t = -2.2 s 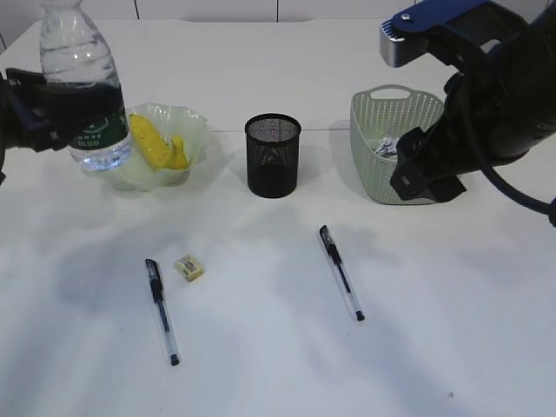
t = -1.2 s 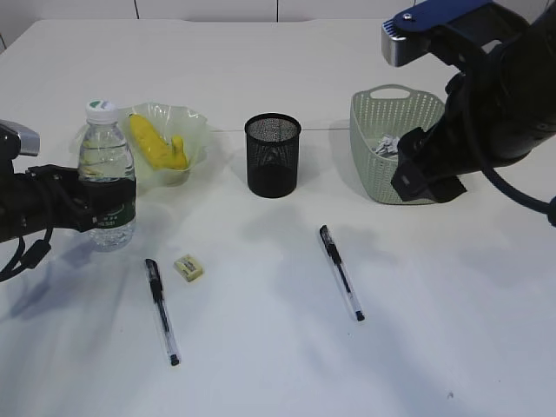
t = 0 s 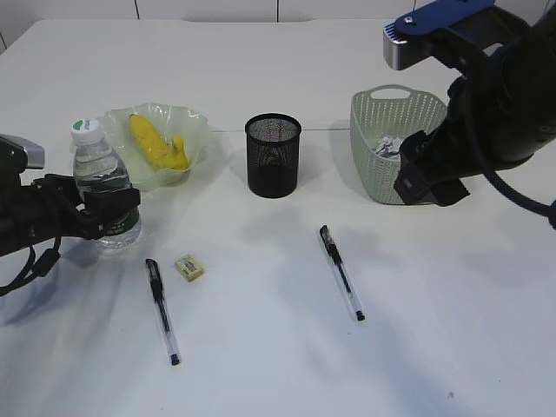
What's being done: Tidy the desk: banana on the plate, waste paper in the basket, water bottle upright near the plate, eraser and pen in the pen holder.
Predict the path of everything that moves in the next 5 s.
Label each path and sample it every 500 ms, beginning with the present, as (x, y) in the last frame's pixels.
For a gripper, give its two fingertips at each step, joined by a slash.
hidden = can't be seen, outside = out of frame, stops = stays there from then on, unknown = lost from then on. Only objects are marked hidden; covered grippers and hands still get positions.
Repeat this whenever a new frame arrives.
robot's left gripper: (116, 187)/(141, 198) (103, 141)/(133, 156) (53, 39)/(91, 55) (22, 12)/(61, 17) (9, 29)/(51, 33) outside/(23, 37) outside outside outside outside outside
robot's right gripper: (407, 195)/(455, 162) (407, 195)/(455, 163) (409, 194)/(457, 161) (412, 193)/(460, 159) (412, 193)/(460, 159) (413, 193)/(460, 159) (413, 193)/(460, 158) (413, 193)/(460, 158) (414, 192)/(461, 157) (383, 183)/(429, 157) (280, 181)/(320, 158)

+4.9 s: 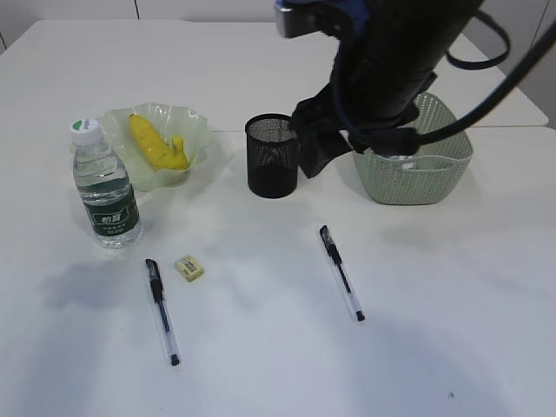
small yellow eraser: (189, 268) (189, 268) (189, 268) (189, 268) (189, 268) (189, 268) (189, 268) (189, 268) (192, 265) (218, 229) (260, 166)
robot's right gripper: (309, 169)/(350, 148) (206, 235)/(245, 210) (188, 242)/(227, 220) (174, 256)/(213, 236) (169, 271)/(207, 252) (167, 273)/(203, 253) (169, 274)/(202, 255) (173, 279)/(200, 264) (179, 276)/(195, 267) (205, 241)/(221, 232) (272, 148)/(288, 143)

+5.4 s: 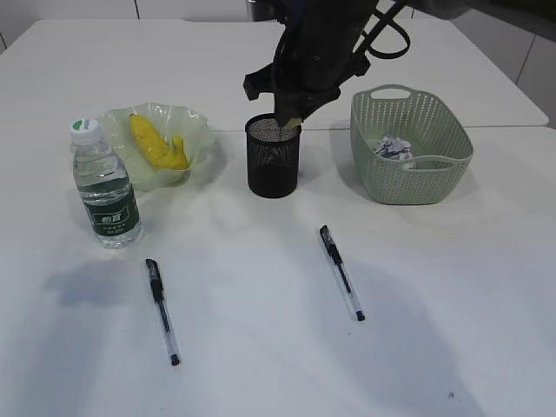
small yellow eraser: (291, 121) hidden hidden hidden (271, 178) stops
clear pen with black cap: (341, 273) (341, 273) (341, 273) (341, 273) (341, 273) (341, 273) (341, 273) (341, 273) (342, 272) (337, 249) (297, 145)
robot's right gripper: (281, 120)/(297, 116) (268, 105)/(283, 101) (262, 106)/(277, 101) (263, 105)/(285, 97) (290, 151)/(314, 144) (317, 220)/(340, 211) (323, 241)/(347, 232) (318, 245)/(342, 237) (322, 254)/(338, 249) (326, 236)/(330, 235) (285, 114)/(290, 113)

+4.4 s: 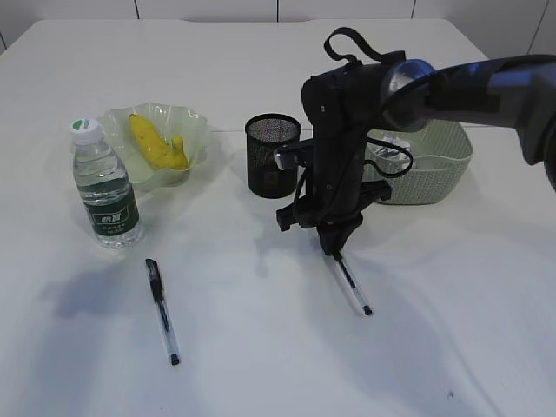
clear pen with black cap: (345, 270) (305, 166) (275, 86) (263, 80) (267, 130) (265, 147) (264, 148) (264, 148) hidden (264, 148) hidden
robot's left gripper: outside outside outside outside outside outside outside outside/(2, 258) outside stops
robot's right gripper: (327, 249)/(332, 247) (293, 131)/(297, 129) (265, 54)/(270, 52) (256, 61)/(260, 60) (249, 73)/(262, 69) (260, 84)/(286, 76) (324, 137)/(353, 129) (289, 175)/(320, 166) (209, 224)/(244, 212) (123, 242)/(160, 233) (132, 270)/(166, 261)

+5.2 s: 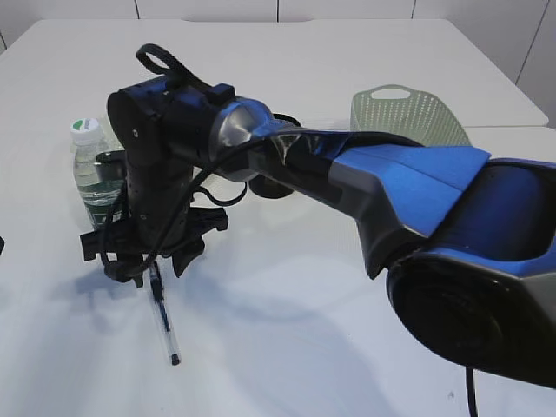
clear pen with black cap: (162, 311) (162, 311) (162, 311) (162, 311) (164, 301) (169, 278) (248, 222) (327, 167) (323, 112) (288, 80) (276, 83)
robot's right gripper: (136, 279)/(169, 270) (135, 292)/(168, 282) (140, 297)/(172, 287) (141, 303)/(173, 291) (154, 297)/(159, 295) (154, 262)/(158, 260) (269, 241)/(273, 239) (360, 171)/(364, 169) (308, 82)/(312, 80) (281, 80)/(284, 79) (271, 63)/(274, 62)

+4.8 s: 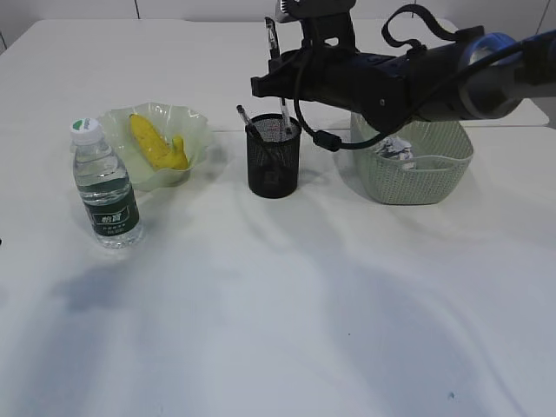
clear pen with black cap: (279, 77) (272, 92) (273, 100) (264, 144) stops
robot's right gripper: (274, 70)/(277, 69) (266, 80)/(269, 80) (267, 86)/(271, 86) (264, 87)/(274, 85) (271, 79)/(282, 77) (327, 92)/(339, 89) (434, 100)/(447, 94) (534, 167)/outside outside outside outside

